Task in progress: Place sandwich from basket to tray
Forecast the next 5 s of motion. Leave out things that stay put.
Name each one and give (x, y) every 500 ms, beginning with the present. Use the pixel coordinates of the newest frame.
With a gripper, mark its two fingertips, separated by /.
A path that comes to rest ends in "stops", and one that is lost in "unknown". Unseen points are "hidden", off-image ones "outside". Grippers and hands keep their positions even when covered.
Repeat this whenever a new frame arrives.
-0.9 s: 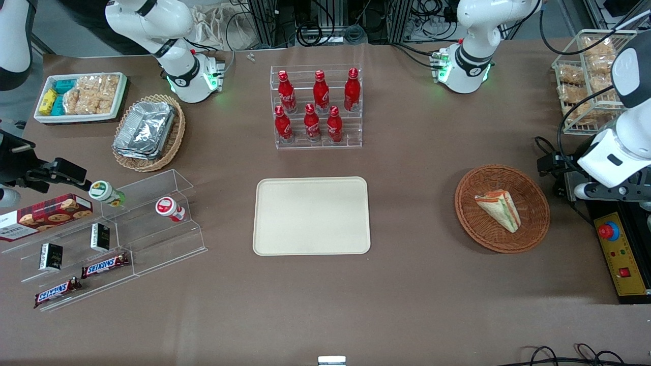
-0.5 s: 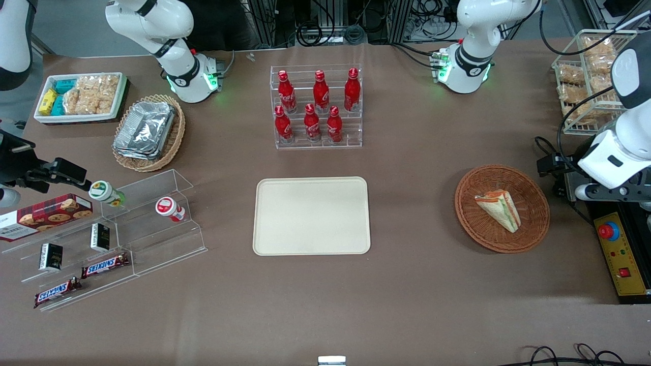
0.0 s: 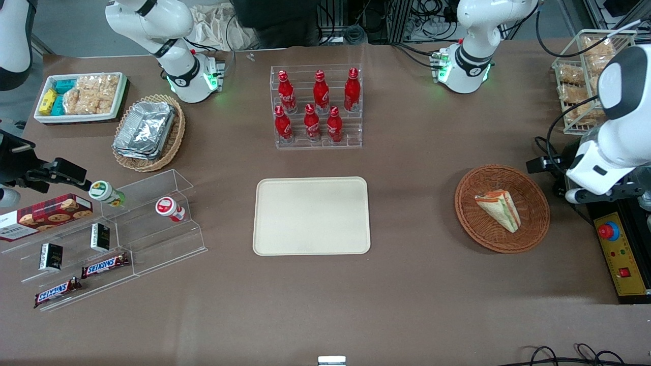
triangular sandwich: (500, 209) (500, 209) (500, 209) (500, 209) (509, 203) (525, 190) (492, 181) (414, 194) (385, 206) (364, 215) (360, 215)
gripper: (530, 171)/(567, 166) (512, 189)/(542, 180) (500, 201)/(523, 188) (494, 208)/(513, 195) (502, 205)/(509, 199) (527, 184)/(532, 182) (492, 171)/(497, 171) (409, 180)/(413, 180) (373, 193)/(377, 193) (355, 205)/(359, 205) (348, 206)/(363, 206)

